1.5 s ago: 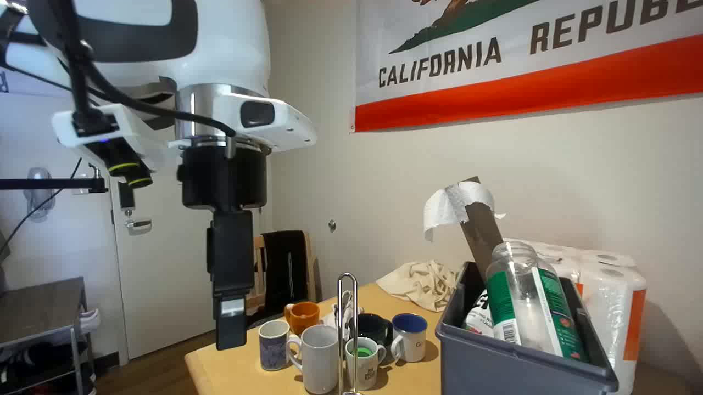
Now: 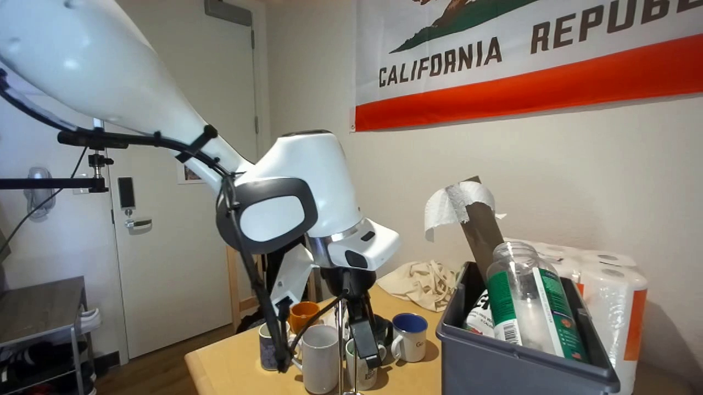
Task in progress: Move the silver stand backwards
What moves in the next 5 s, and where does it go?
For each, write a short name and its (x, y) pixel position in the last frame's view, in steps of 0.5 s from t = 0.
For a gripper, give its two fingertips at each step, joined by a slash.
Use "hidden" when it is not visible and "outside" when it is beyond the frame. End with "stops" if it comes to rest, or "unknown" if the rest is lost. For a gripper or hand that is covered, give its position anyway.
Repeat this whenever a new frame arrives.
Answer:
silver wire stand: (348, 353) (348, 353) (348, 353) (347, 353) (345, 353) (340, 353) (348, 346) (376, 338) (403, 336) (419, 338) (437, 334)
gripper: (377, 363)/(370, 323) (406, 345)/(399, 310) (388, 328)/(382, 299) (368, 314)/(363, 290) (355, 317)/(354, 303) (348, 313)/(347, 310) (351, 310)/(351, 307) (377, 294)/(377, 291) (400, 296)/(399, 293) (413, 292)/(413, 289) (428, 291)/(428, 288)

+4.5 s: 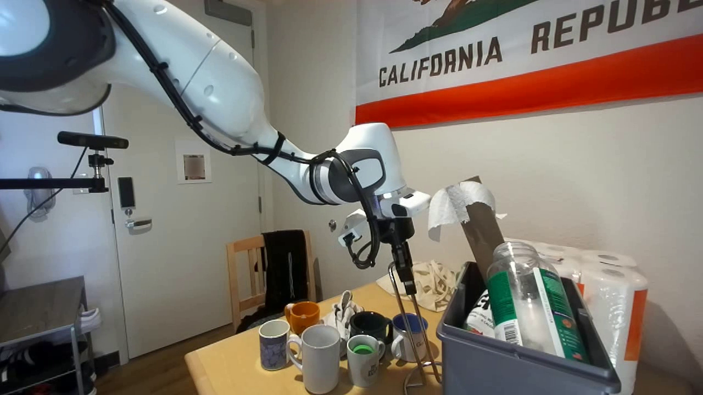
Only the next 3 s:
silver wire stand: (417, 338) (436, 335) (455, 331) stops
gripper: (413, 292)/(412, 290) (427, 291)/(426, 288) (440, 299)/(438, 286) (438, 281)/(432, 264) (414, 238)/(407, 229) (373, 238)/(366, 230) (323, 267)/(320, 256)

